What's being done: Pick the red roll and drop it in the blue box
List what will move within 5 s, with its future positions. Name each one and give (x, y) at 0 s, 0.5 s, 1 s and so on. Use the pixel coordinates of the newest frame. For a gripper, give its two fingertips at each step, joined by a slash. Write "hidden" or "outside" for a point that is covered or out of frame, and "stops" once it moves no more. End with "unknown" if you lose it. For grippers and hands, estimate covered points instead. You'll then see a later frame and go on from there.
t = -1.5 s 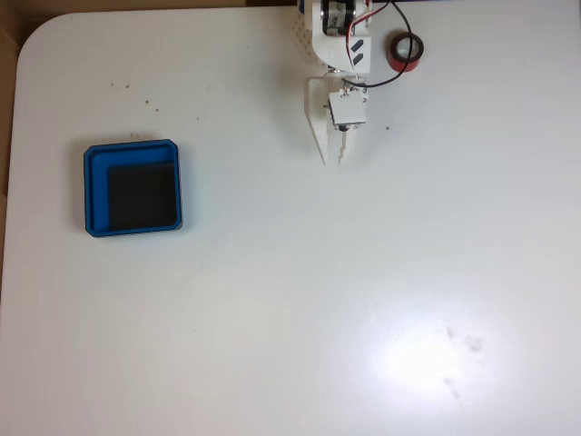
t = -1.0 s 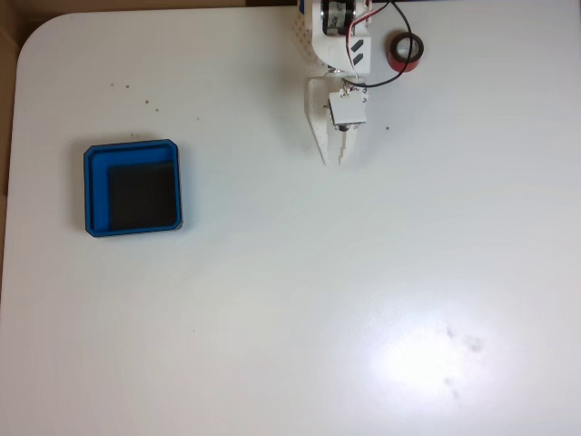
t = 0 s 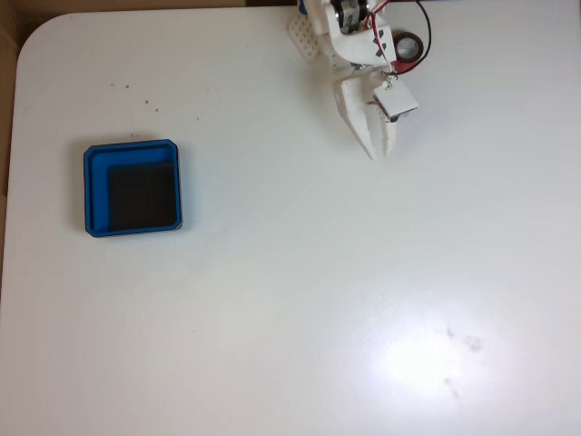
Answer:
gripper: (381, 159)/(387, 158) (390, 156)/(397, 154) (391, 156)/(397, 154) (391, 155)/(398, 153) (395, 157)/(403, 155) (411, 161)/(418, 158) (420, 165)/(429, 162) (404, 139)/(412, 138) (390, 124)/(397, 123) (412, 110)/(419, 109) (439, 91)/(446, 88)

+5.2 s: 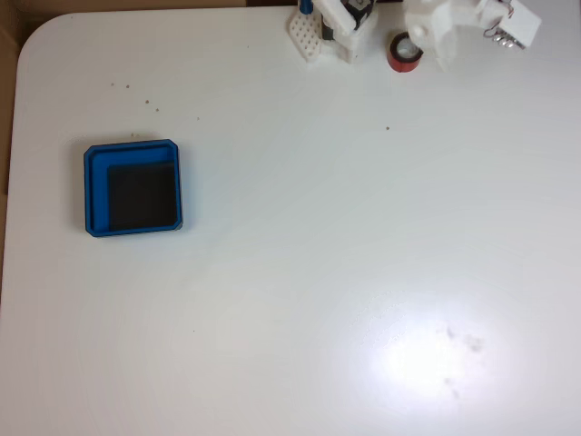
gripper: (459, 70)/(466, 65) (481, 28)/(486, 21) (479, 28)/(484, 21) (423, 47)/(428, 42) (432, 57)/(442, 46) (420, 57)/(435, 39) (405, 49)/(420, 31) (407, 48)/(432, 19) (411, 42)/(434, 12) (421, 42)/(444, 11) (424, 42)/(447, 10)

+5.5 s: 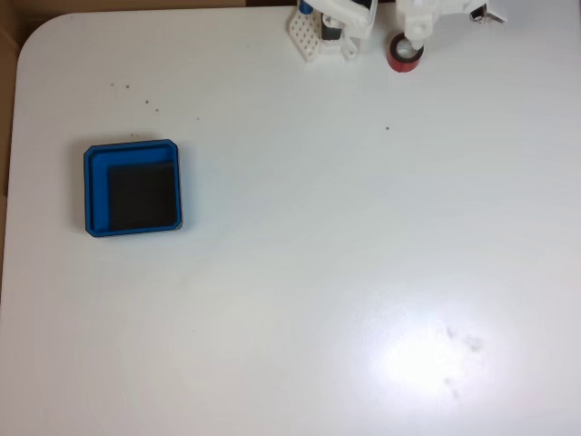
gripper: (428, 44)/(452, 12) (428, 44)/(452, 12) (429, 44)/(452, 12) (429, 44)/(452, 12) (423, 49)/(446, 18) (411, 52)/(434, 23) (411, 52)/(433, 23) (405, 54)/(427, 25) (404, 54)/(426, 26) (404, 54)/(426, 26) (404, 55)/(418, 37)

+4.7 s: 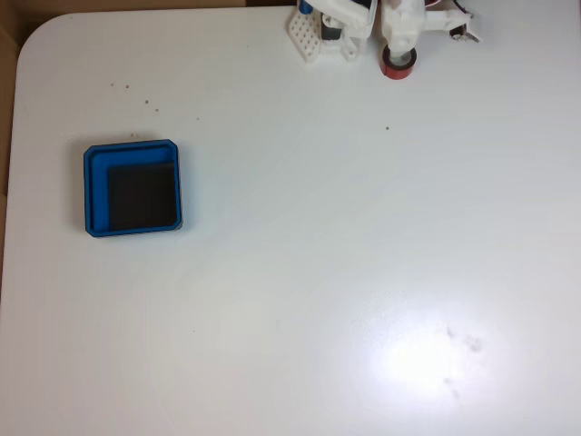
red tape roll: (398, 60) (398, 60) (406, 63) (410, 75) (389, 119) (331, 151) (260, 150) (204, 161) (172, 166) (146, 169) (128, 174)
gripper: (404, 54)/(426, 26) (404, 54)/(411, 46) (405, 53)/(405, 53) (428, 59)/(428, 59) (412, 119)/(412, 119) (346, 165)/(346, 165) (274, 162)/(274, 162) (216, 174)/(216, 174) (161, 176)/(161, 176) (140, 177)/(140, 177) (135, 182)/(135, 182)

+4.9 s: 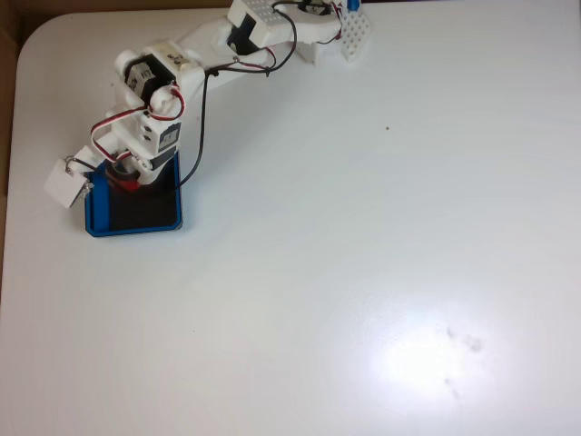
red tape roll: (125, 171) (141, 184) (151, 193) stops
gripper: (136, 183)/(136, 183) (135, 182)/(135, 191) (135, 183)/(135, 195) (133, 180)/(133, 180) (131, 150)/(131, 150) (173, 105)/(173, 105) (203, 108)/(203, 108) (265, 133)/(265, 133) (301, 162)/(301, 162) (343, 165)/(343, 165) (340, 165)/(340, 165)

